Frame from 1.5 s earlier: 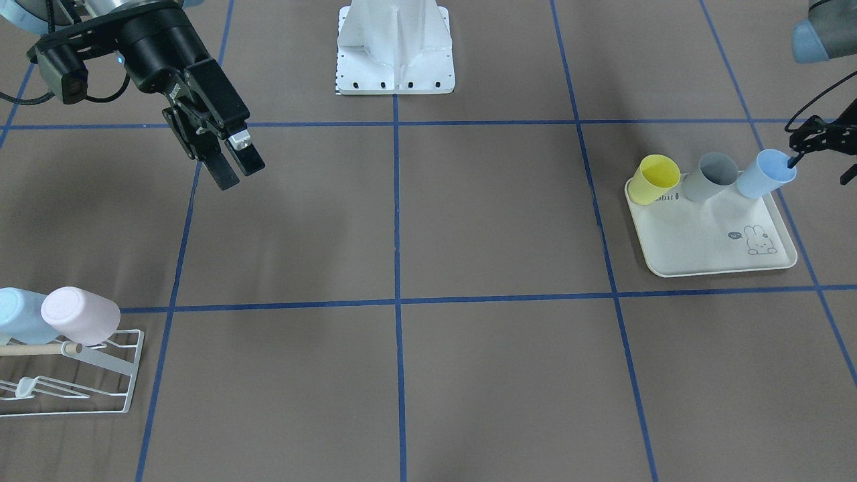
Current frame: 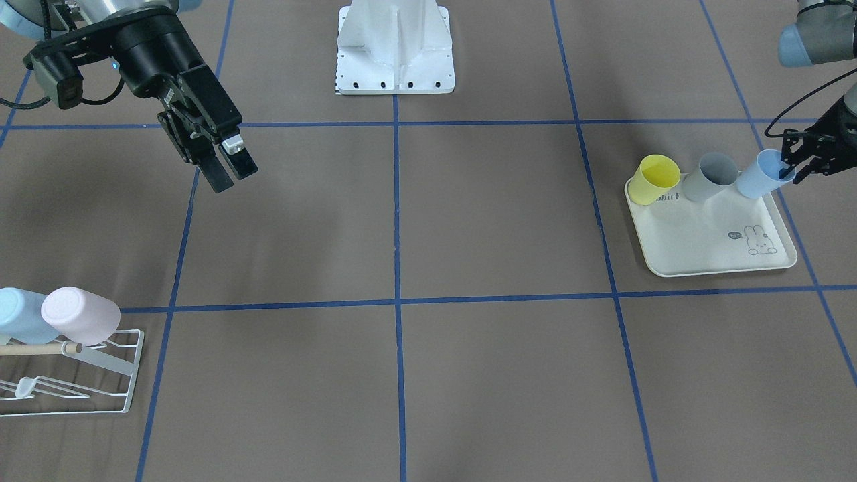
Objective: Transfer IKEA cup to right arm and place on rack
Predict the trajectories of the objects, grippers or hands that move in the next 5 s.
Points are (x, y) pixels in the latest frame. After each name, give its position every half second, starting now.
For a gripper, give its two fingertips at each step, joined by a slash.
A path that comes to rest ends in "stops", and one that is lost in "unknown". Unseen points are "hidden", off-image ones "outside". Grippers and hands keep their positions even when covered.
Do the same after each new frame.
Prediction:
light blue cup: (765, 174) (788, 188) (810, 203) (769, 223) (695, 245) (621, 268) (503, 255) (462, 246) (437, 239) (414, 228) (397, 206)
robot's left gripper: (797, 181)/(778, 175) (786, 178)/(784, 177) (824, 191)/(822, 190) outside (819, 280)/(818, 280) (638, 267)/(637, 267) (469, 232)/(469, 231) (419, 217)/(420, 217) (422, 219)/(423, 219) (412, 217)/(413, 217) (399, 197)/(400, 197)
robot's right gripper: (251, 176)/(228, 189) (251, 175)/(228, 188) (251, 174)/(228, 187) (251, 173)/(228, 187) (250, 173)/(228, 187) (251, 172)/(229, 186) (262, 162)/(247, 181) (286, 156)/(282, 181) (334, 146)/(332, 174) (349, 143)/(346, 171) (344, 145)/(342, 173)

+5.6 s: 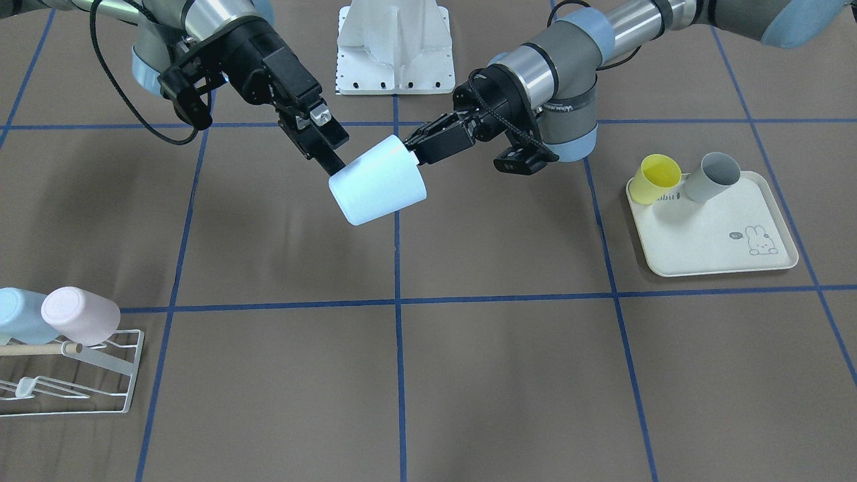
light blue cup: (378, 181) (364, 161) (353, 146) (349, 144) (349, 141) (353, 138) (334, 146) hidden hidden hidden hidden
robot's left gripper: (384, 175)/(384, 175) (370, 156)/(371, 156) (360, 142)/(361, 142) (356, 140)/(357, 140) (353, 139)/(354, 139) (353, 138)/(354, 139) (354, 133)/(368, 135) (360, 132)/(376, 128) (394, 166)/(395, 146) (491, 208)/(483, 181) (588, 224)/(567, 197)
robot's right gripper: (343, 144)/(341, 173) (343, 145)/(341, 174) (343, 145)/(341, 174) (342, 147)/(340, 175) (342, 147)/(341, 175) (344, 152)/(343, 176) (337, 160)/(337, 180) (270, 194)/(274, 214) (161, 271)/(147, 281) outside outside

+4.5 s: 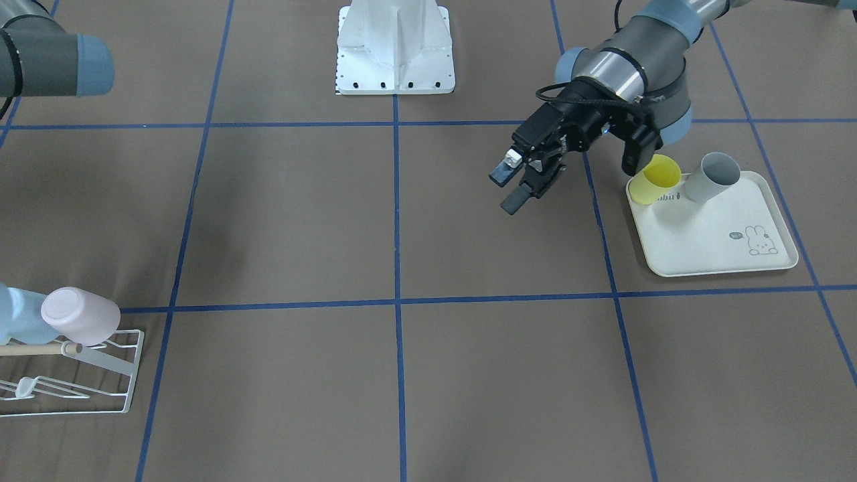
robot's left gripper: (500, 209)/(490, 182) (592, 224)/(571, 198) (617, 227)/(593, 203) (619, 227)/(596, 203) (619, 226)/(596, 203) (618, 225)/(595, 202) (617, 223)/(594, 199) (618, 221)/(595, 196) (618, 221)/(595, 196) (626, 219)/(604, 194) (686, 221)/(656, 196)

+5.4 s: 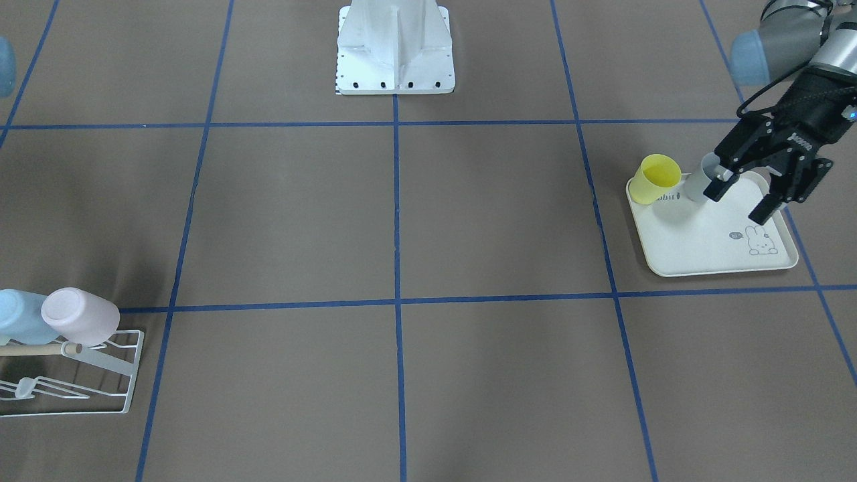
grey cup: (711, 178) (711, 178) (711, 178) (711, 178) (711, 178) (711, 178) (721, 179) (734, 181) (747, 183) (750, 230) (751, 287)
robot's left gripper: (777, 218)/(730, 198) (815, 189)/(762, 173) (818, 185)/(768, 171) (791, 185)/(744, 171) (770, 185)/(728, 171) (765, 185)/(725, 172) (748, 184)/(727, 177) (731, 180)/(730, 180) (761, 182)/(760, 182) (811, 236)/(810, 235) (766, 291)/(765, 291)
robot's right gripper: outside (100, 194)/(82, 212) (167, 163)/(154, 185) (184, 159)/(169, 182) (185, 160)/(170, 183) (185, 162)/(170, 184) (185, 162)/(170, 184) (184, 160)/(169, 183) (185, 158)/(170, 181) (185, 161)/(170, 183) (186, 165)/(171, 187)

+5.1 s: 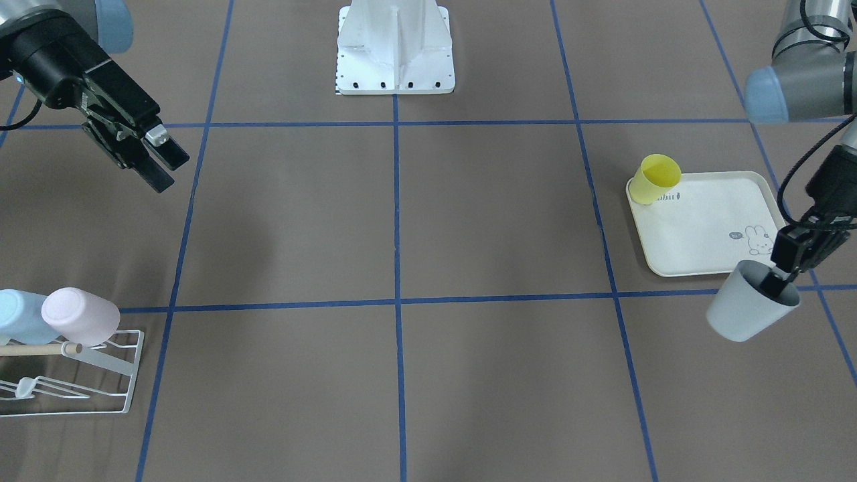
grey cup: (751, 301) (618, 255) (486, 209) (417, 188) (381, 181) (359, 175) (344, 166) (328, 154) (317, 146) (314, 144) (311, 142)
robot's left gripper: (729, 291)/(728, 291) (570, 253)/(570, 253) (452, 196)/(452, 196) (419, 186)/(420, 186) (382, 173)/(382, 173) (360, 169)/(361, 170) (345, 159)/(346, 160) (329, 147)/(329, 147) (323, 142)/(323, 142) (319, 139)/(319, 139) (316, 137)/(316, 138)
robot's right gripper: (186, 165)/(171, 187) (199, 164)/(183, 186) (263, 152)/(251, 176) (289, 137)/(293, 168) (297, 137)/(303, 168) (304, 130)/(309, 163) (305, 133)/(309, 165) (303, 134)/(308, 167) stops

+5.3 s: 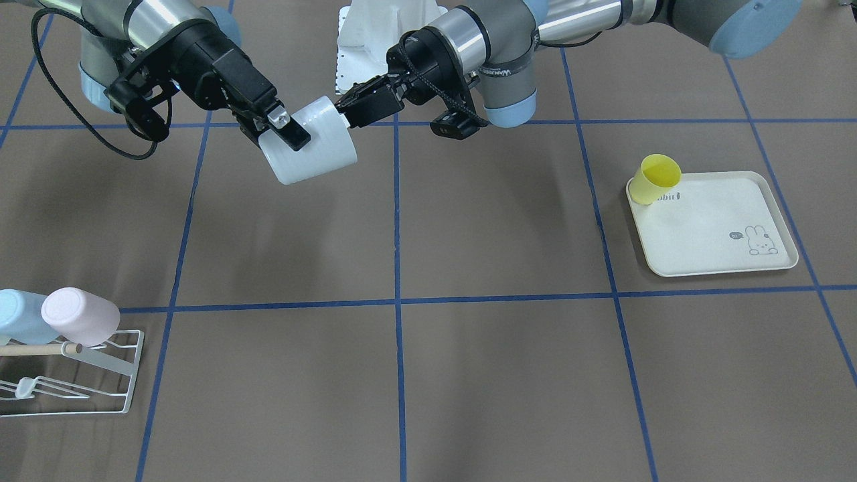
grey cup: (309, 141) (290, 147) (270, 153) (210, 190) (128, 243) (48, 295) hidden hidden hidden hidden hidden
robot's left gripper: (315, 137)/(316, 137) (313, 135)/(317, 136) (318, 127)/(337, 130) (333, 137)/(344, 129) (398, 153)/(395, 128) (481, 148)/(457, 120) (553, 148)/(519, 124) (569, 149)/(534, 127) stops
robot's right gripper: (305, 143)/(310, 172) (310, 150)/(313, 172) (290, 156)/(295, 179) (222, 205)/(221, 226) (146, 280)/(121, 287) (59, 318)/(11, 310) outside outside outside outside outside

